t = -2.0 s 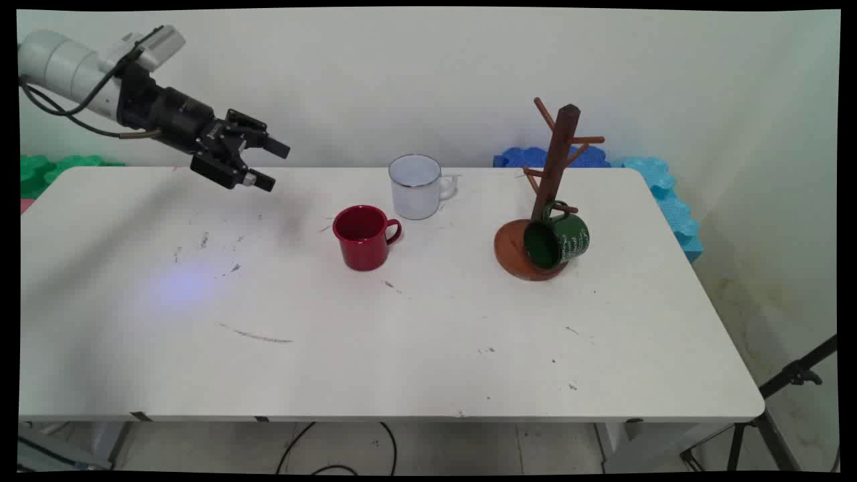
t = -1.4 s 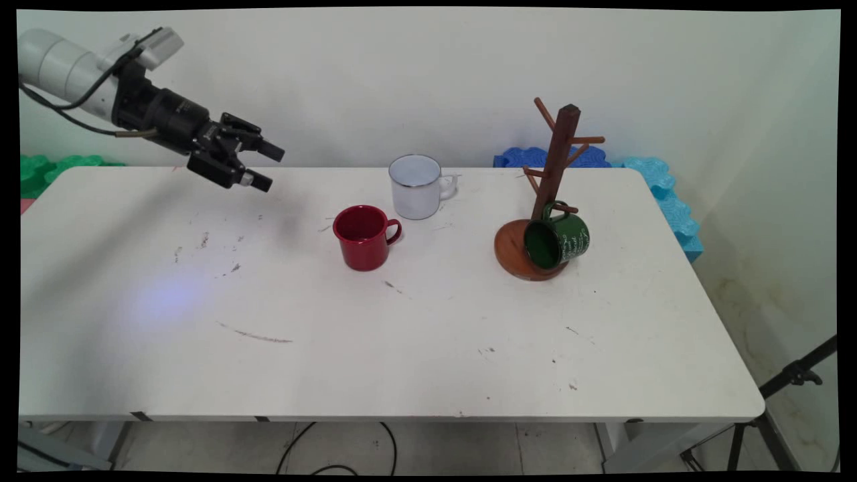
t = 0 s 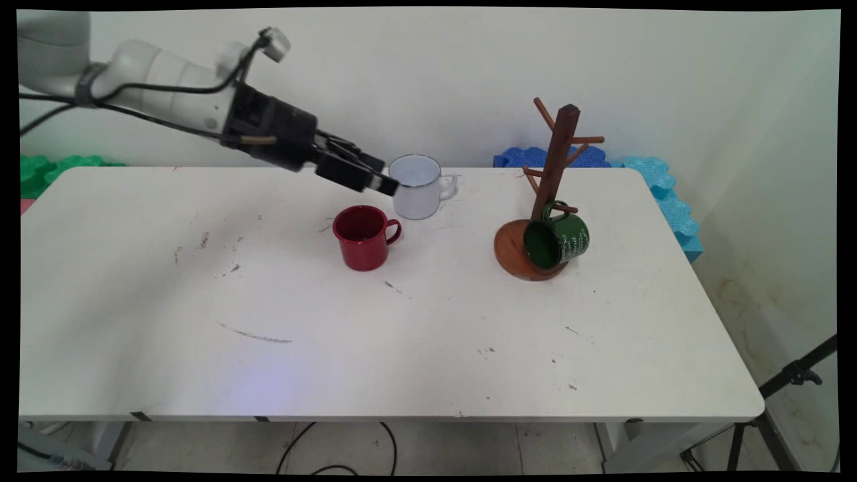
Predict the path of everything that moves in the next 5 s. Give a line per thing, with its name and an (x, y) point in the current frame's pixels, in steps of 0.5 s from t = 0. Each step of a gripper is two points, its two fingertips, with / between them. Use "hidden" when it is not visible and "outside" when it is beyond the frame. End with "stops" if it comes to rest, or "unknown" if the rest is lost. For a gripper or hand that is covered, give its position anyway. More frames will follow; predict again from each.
black two-finger gripper: (395, 189)/(383, 166) (435, 219)/(417, 195) (474, 243)/(450, 217) (499, 257)/(472, 229) (515, 266)/(487, 237) (532, 274)/(502, 244) (545, 275)/(515, 244) (559, 274)/(530, 244) (573, 272)/(544, 244) (577, 264)/(553, 244) (580, 256)/(561, 244)

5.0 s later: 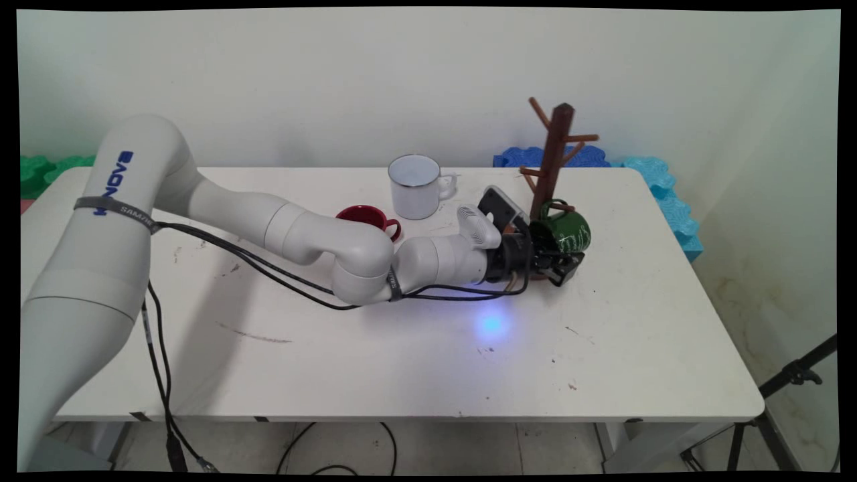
green mug with white pattern: (558, 234) (560, 231) (561, 228) (567, 227) (573, 225) (568, 222) (553, 197) (535, 183) (501, 175) (446, 168) (395, 181)
black two-finger gripper: (580, 256)/(561, 244) (579, 253)/(563, 243) (577, 250)/(566, 243) (583, 248)/(573, 241) (587, 249)/(577, 241) (579, 248)/(570, 240) (571, 225)/(562, 217) (553, 212)/(544, 204) (515, 206)/(508, 197) (452, 198)/(449, 190) (396, 212)/(396, 202)

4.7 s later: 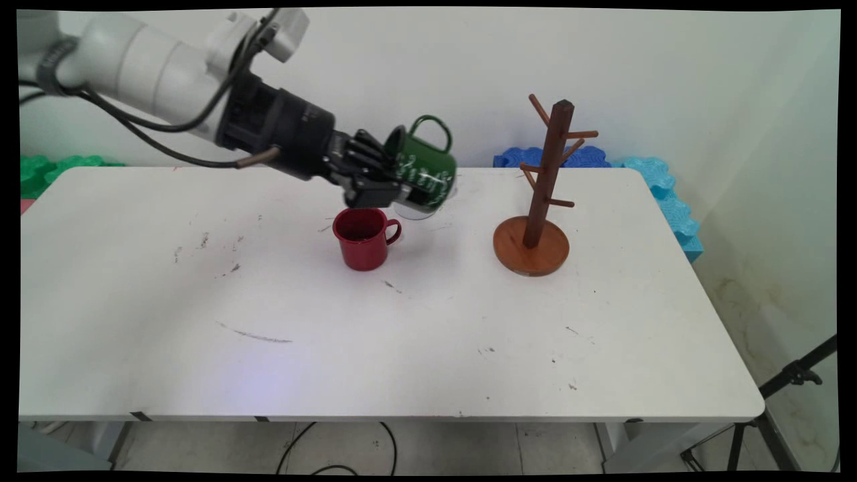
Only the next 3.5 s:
green mug with white pattern: (419, 167) (374, 192) (352, 220) (331, 247) (334, 269) (356, 285) (368, 291) (374, 296)
black two-finger gripper: (423, 198)/(422, 189) (373, 223)/(374, 214) (349, 248)/(350, 239) (327, 273)/(327, 264) (329, 295)/(329, 285) (353, 311)/(352, 300) (364, 322)/(364, 302) (367, 333)/(367, 301)

